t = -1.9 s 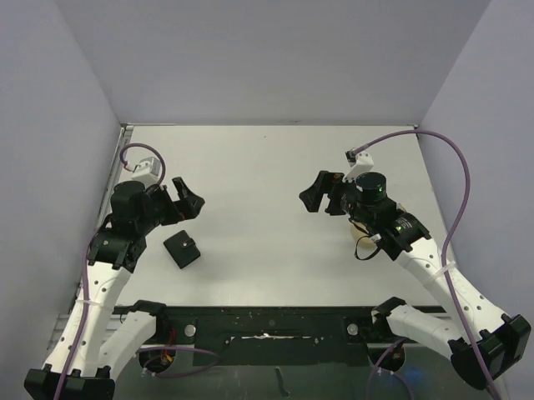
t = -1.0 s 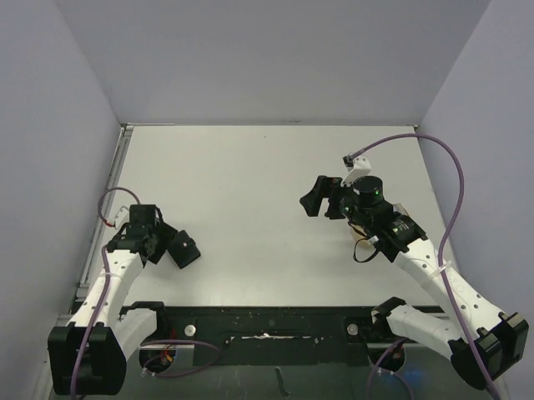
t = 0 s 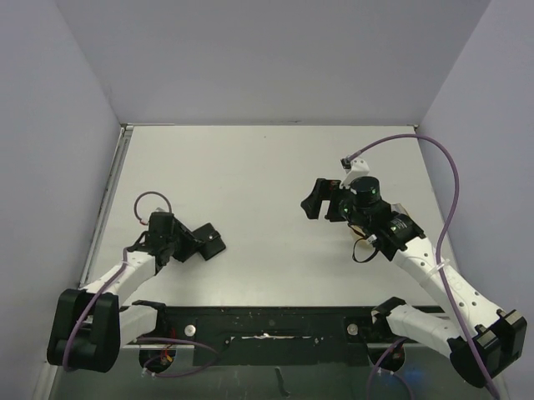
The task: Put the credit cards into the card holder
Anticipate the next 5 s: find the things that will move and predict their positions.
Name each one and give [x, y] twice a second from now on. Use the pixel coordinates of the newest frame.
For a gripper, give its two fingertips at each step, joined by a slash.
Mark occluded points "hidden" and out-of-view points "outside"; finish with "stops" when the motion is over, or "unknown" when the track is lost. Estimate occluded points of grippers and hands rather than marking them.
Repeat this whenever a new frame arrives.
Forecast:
black card holder with blue sleeves: [208, 242] [221, 238] [222, 237] [226, 239] [238, 247] [247, 254] stops
robot's left gripper: [198, 248]/[203, 243] [209, 241]/[215, 236] [208, 243]/[213, 238] [215, 236]/[217, 234] [230, 243]/[230, 243] [237, 250]/[237, 250] stops
robot's right gripper: [303, 203]/[329, 203] [303, 204]/[329, 205] [305, 204]/[331, 204] [298, 207]/[323, 208] [275, 230]/[289, 230] [248, 242]/[257, 241] [244, 250]/[254, 249] [250, 250]/[256, 249] [254, 247]/[254, 247] [266, 250]/[266, 250] [251, 245]/[257, 244]

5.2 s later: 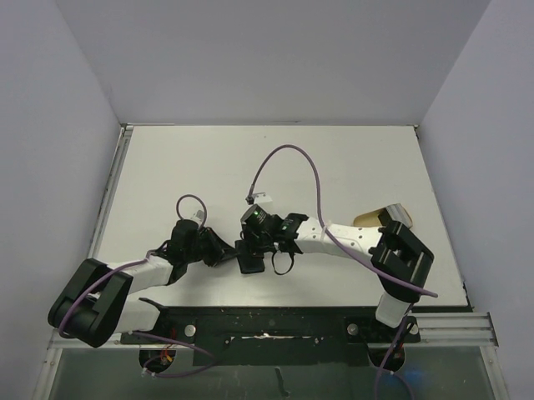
black card holder with blue sleeves: [249, 257] [250, 257] [250, 257] [250, 257] [253, 255] [252, 254] [253, 255] [255, 256] [256, 255] [260, 254] [264, 255]
robot's left gripper: [239, 253]/[239, 253] [239, 253]/[239, 253] [239, 253]/[239, 253] [239, 253]/[239, 253] [233, 242]/[241, 235] [228, 249]/[238, 243] [231, 256]/[241, 249] [232, 257]/[242, 250] [233, 260]/[241, 254] [236, 257]/[243, 251] [239, 256]/[245, 251]
robot's right gripper: [247, 247]/[256, 246] [250, 254]/[259, 252] [255, 251]/[255, 251] [273, 249]/[273, 249] [273, 241]/[273, 241] [255, 237]/[255, 237] [255, 236]/[255, 236] [260, 237]/[260, 237] [287, 239]/[287, 239] [297, 241]/[297, 241] [302, 245]/[302, 245]

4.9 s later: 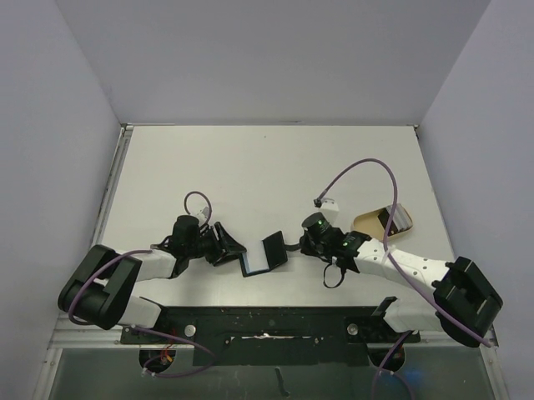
black card holder with blue sleeves: [264, 255] [267, 255] [269, 255] [272, 255] [275, 254] [278, 254] [282, 253] [284, 253] [281, 253] stops
robot's left gripper: [239, 256]/[245, 250] [239, 256]/[245, 251] [243, 255]/[248, 251] [248, 254]/[252, 251] [252, 250]/[255, 247] [257, 255]/[260, 252] [264, 254]/[266, 251] [267, 252]/[268, 251] [265, 250]/[265, 250] [266, 250]/[266, 250] [261, 251]/[266, 249]
robot's right gripper: [301, 244]/[301, 244] [307, 251]/[307, 251] [307, 253]/[307, 253] [307, 254]/[307, 254] [307, 254]/[307, 254] [306, 253]/[306, 253] [306, 253]/[306, 253] [306, 254]/[306, 254] [305, 253]/[310, 254] [292, 235]/[300, 236] [294, 246]/[299, 247]

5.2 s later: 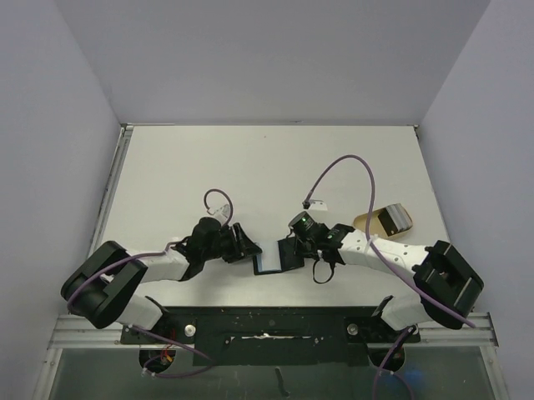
black card holder with blue sleeves: [278, 256] [279, 256] [279, 255] [276, 254] [269, 253] stops
robot's left gripper: [255, 253]/[261, 251] [249, 255]/[258, 252] [261, 253]/[262, 253] [259, 248]/[259, 248] [250, 250]/[250, 250] [249, 250]/[249, 250] [249, 252]/[249, 252] stops
robot's right gripper: [297, 249]/[301, 250] [300, 253]/[304, 254] [300, 254]/[304, 255] [281, 241]/[290, 241] [255, 250]/[271, 248] [251, 254]/[267, 252] [255, 258]/[270, 255] [263, 257]/[278, 256] [279, 255]/[294, 254] [261, 251]/[276, 250] [254, 259]/[270, 257]

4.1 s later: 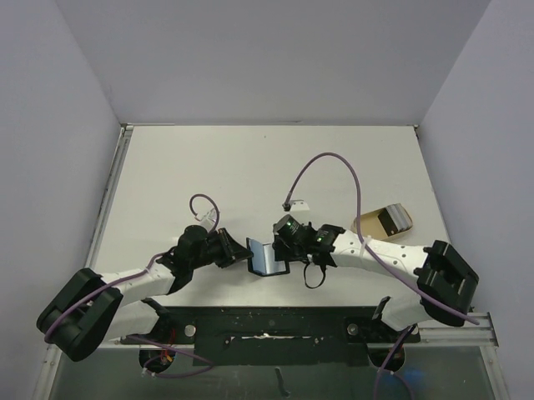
robot's left gripper: [252, 254]/[253, 253] [252, 254]/[252, 254] [253, 253]/[253, 253] [252, 253]/[252, 253] [250, 254]/[250, 254] [250, 254]/[250, 254] [246, 251]/[247, 250] [241, 253]/[243, 252] [239, 254]/[239, 254] [244, 255]/[244, 255] [246, 253]/[246, 253]
robot's right gripper: [278, 252]/[292, 252] [256, 254]/[271, 252] [255, 260]/[270, 258] [264, 262]/[279, 260] [272, 255]/[287, 253] [274, 251]/[285, 250] [281, 257]/[288, 256] [283, 259]/[289, 259] [284, 261]/[289, 260] [282, 257]/[291, 256] [301, 232]/[312, 232]

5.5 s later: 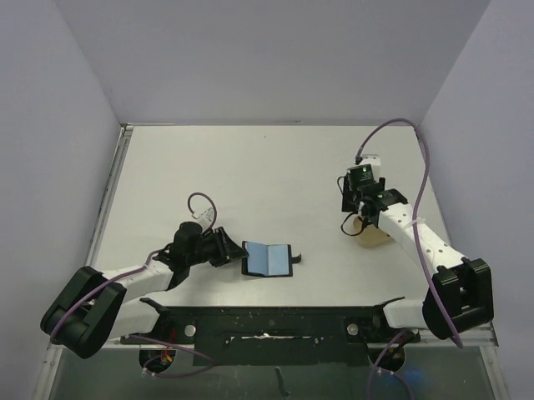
black credit card: hidden hidden [388, 222] [388, 222] [390, 221] [388, 220] [376, 216] [355, 217] [313, 225] [280, 236] [276, 250]
tan oval tray: [382, 224] [382, 224] [382, 224] [382, 224] [384, 224] [386, 223] [390, 222] stops
robot's right gripper: [351, 205]/[367, 206] [376, 204]/[395, 202] [383, 213]/[401, 208] [386, 219]/[401, 215] [391, 219]/[402, 216] [395, 217]/[400, 216] [390, 215]/[390, 215] [372, 209]/[372, 209] [323, 213]/[323, 213] [278, 233]/[278, 233] [276, 247]/[276, 247]

